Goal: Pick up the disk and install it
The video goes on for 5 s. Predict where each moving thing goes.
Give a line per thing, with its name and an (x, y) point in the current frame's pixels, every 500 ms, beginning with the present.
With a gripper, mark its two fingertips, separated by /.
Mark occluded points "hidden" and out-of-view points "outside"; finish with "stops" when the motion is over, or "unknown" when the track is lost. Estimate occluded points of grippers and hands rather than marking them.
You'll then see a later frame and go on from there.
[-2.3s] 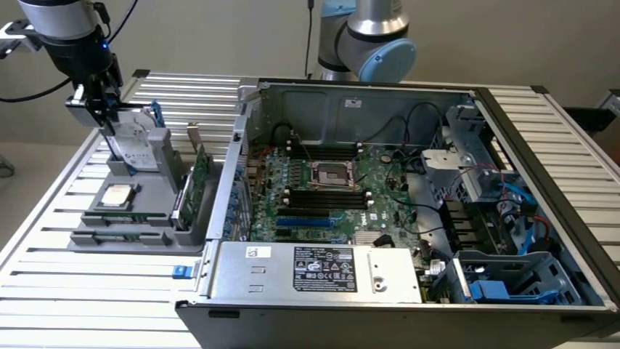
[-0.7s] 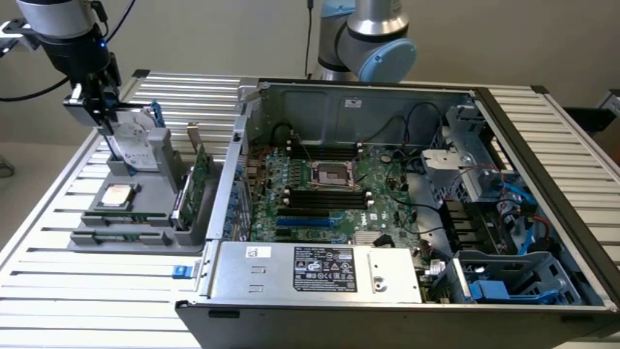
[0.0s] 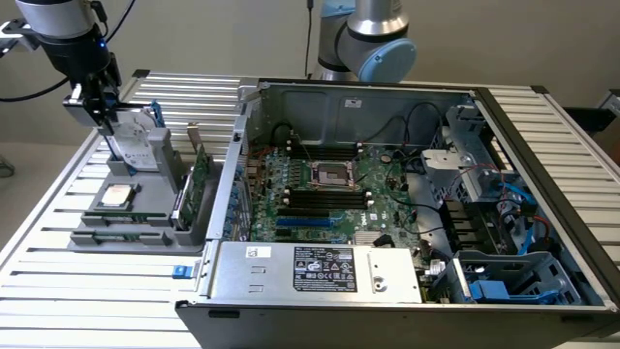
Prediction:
gripper: (117, 113)/(108, 133) (117, 114)/(108, 133) (116, 119)/(110, 130) (115, 120)/(110, 130) (115, 121)/(109, 131) (114, 122)/(108, 132) stops

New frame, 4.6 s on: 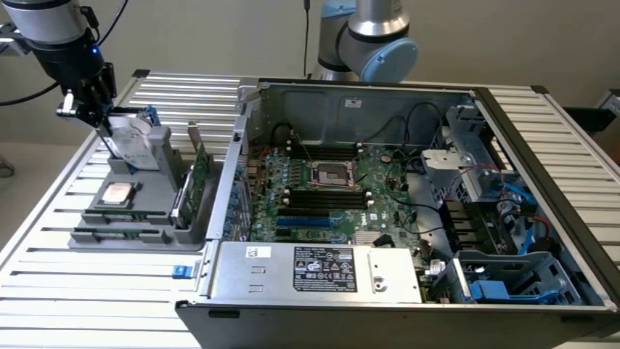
hard disk in blue caddy: (136, 142) (136, 142) (136, 142) (136, 142) (135, 141) (133, 136) (130, 128) (126, 120) (123, 112) (119, 103) (114, 91)
gripper: (111, 125)/(106, 135) (111, 125)/(106, 135) (111, 125)/(106, 135) (111, 125)/(106, 135) (111, 125)/(105, 134) (109, 121)/(104, 131) (106, 116)/(101, 125) (102, 108)/(97, 117) (98, 99)/(92, 108) (92, 88)/(86, 98) (86, 76)/(80, 85)

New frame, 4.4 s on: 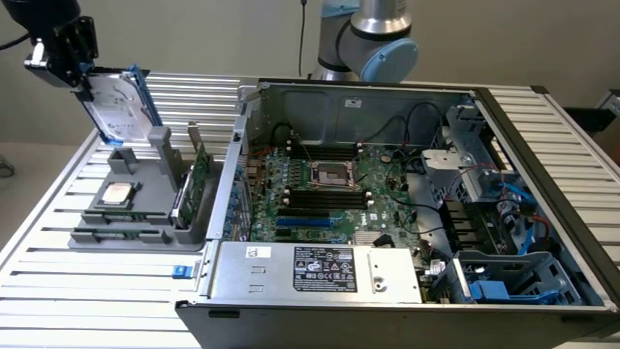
hard disk in blue caddy: (120, 106) (115, 93) (110, 81) (104, 69) (99, 56) (102, 50) (111, 47) (120, 44) (129, 42) (141, 39) (156, 37)
gripper: (94, 91)/(87, 100) (87, 78)/(81, 88) (81, 65)/(74, 74) (74, 51)/(66, 60) (66, 36)/(58, 44) (62, 28)/(54, 36) (64, 25)/(56, 34) (76, 24)/(68, 33) (97, 18)/(90, 26) (109, 14)/(102, 23) (122, 11)/(116, 19)

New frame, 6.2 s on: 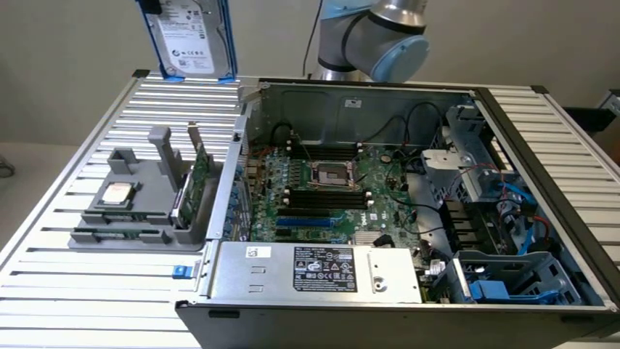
hard disk in blue caddy: (191, 31) (207, 29) (224, 28) (240, 27) (256, 26) (272, 26) (288, 27) (304, 27) (319, 28) (330, 29) (343, 30)
gripper: (160, 4)/(155, 13) (176, 1)/(172, 10) outside/(189, 7) outside/(206, 5) outside/(224, 4) outside/(241, 3) outside/(259, 3) outside/(277, 4) outside/(290, 4) outside/(301, 4) outside/(315, 4)

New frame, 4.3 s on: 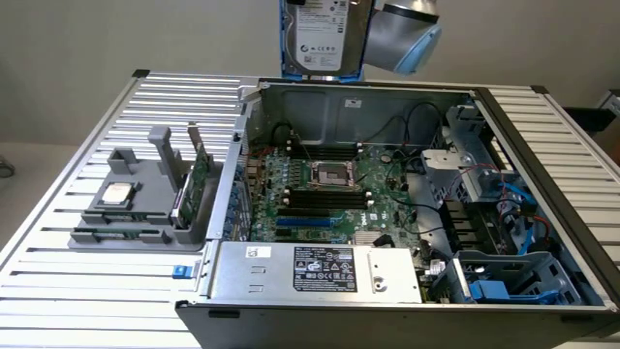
hard disk in blue caddy: (326, 28) (338, 30) (352, 32) (366, 34) (383, 37) (399, 40) (416, 43) (432, 47) (447, 51) (462, 55) (478, 59)
gripper: outside/(297, 4) outside/(309, 4) outside/(323, 5) outside/(337, 7) outside/(354, 9) (369, 3)/(372, 13) (385, 5)/(389, 15) (401, 7)/(406, 18) (416, 10)/(421, 21) (430, 13)/(436, 25) (445, 17)/(452, 29)

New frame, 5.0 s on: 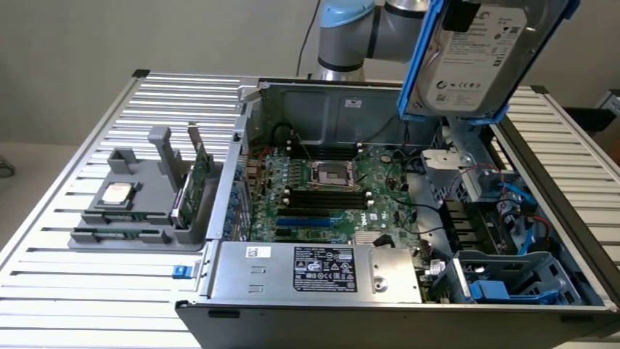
hard disk in blue caddy: (478, 59) (495, 65) (514, 71) (534, 79) (554, 88) (572, 99) (590, 110) (602, 123) (606, 137) (610, 151) (605, 157)
gripper: (445, 17)/(452, 29) (461, 23)/(470, 36) (481, 29)/(491, 43) (503, 37)/(514, 52) (525, 45)/(538, 61) (548, 55)/(563, 72) (567, 68)/(585, 86) (588, 82)/(608, 103) (596, 99)/(618, 121) (591, 111)/(611, 134) (583, 123)/(603, 145)

